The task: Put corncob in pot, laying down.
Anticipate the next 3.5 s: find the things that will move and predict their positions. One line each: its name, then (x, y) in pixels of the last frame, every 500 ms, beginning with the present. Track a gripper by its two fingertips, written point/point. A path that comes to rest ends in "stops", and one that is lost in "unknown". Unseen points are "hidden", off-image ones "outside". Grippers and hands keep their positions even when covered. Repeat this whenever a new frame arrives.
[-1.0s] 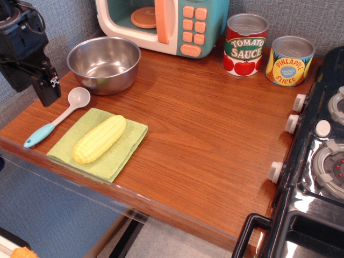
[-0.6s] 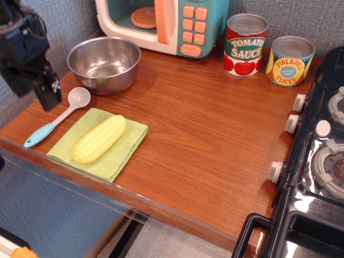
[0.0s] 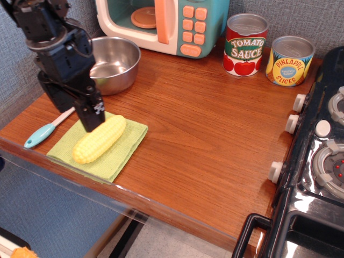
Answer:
yellow corncob: (99, 139) (101, 139) (108, 136) (96, 78) (99, 58) (105, 63) (107, 68) (109, 72)
black robot gripper: (64, 110)/(94, 127) (76, 131)/(105, 149) (87, 134)/(112, 150) (76, 81)/(100, 93) (83, 59)/(105, 67) (91, 58)/(118, 64) (80, 62)/(109, 72) (65, 69)/(95, 80)

